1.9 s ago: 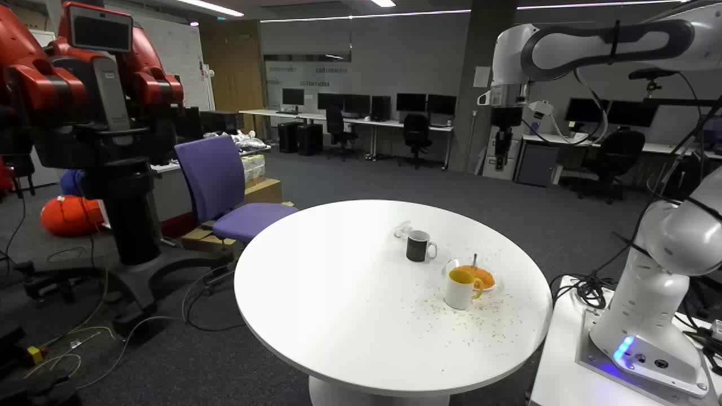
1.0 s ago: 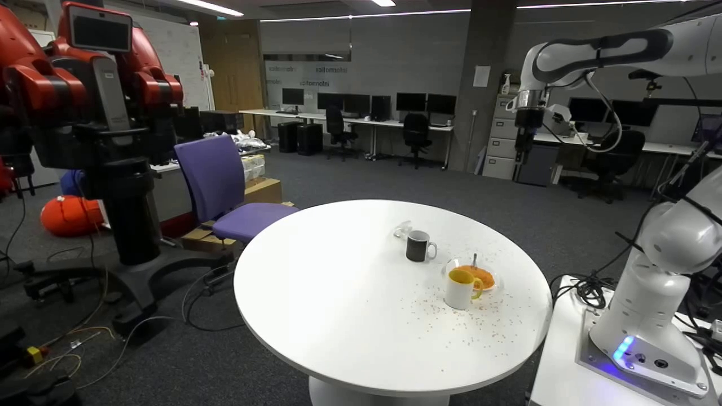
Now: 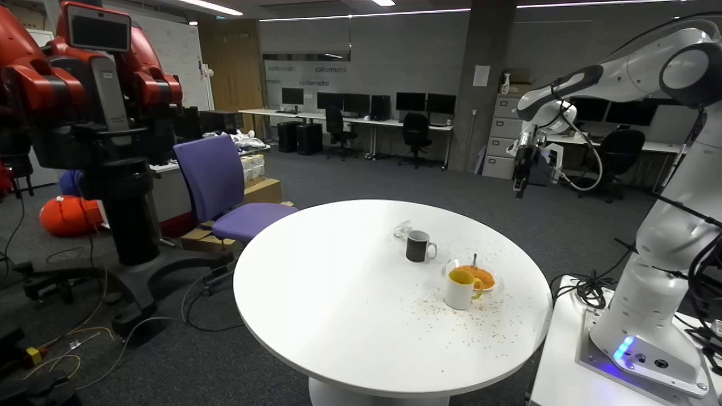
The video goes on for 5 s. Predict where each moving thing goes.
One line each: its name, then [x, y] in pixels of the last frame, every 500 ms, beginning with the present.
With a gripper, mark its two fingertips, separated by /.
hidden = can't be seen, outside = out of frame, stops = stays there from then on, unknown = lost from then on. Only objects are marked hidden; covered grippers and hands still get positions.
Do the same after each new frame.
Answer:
gripper: [519, 198]/[517, 191] [518, 200]/[516, 192] [515, 209]/[513, 197] [514, 215]/[514, 204] [507, 223]/[507, 211] [501, 231]/[501, 220] [496, 240]/[495, 228] [488, 245]/[487, 235] [482, 251]/[479, 242] stops

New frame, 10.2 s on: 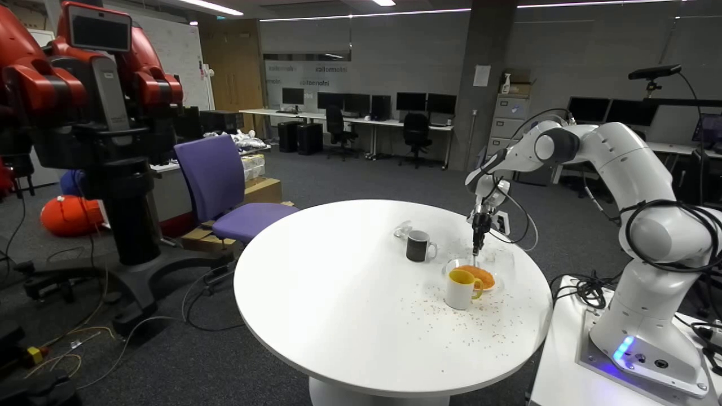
gripper: [476, 256]/[476, 255] [475, 253]/[475, 253] [475, 251]/[475, 250] [474, 248]/[474, 248] [474, 241]/[474, 241] stops

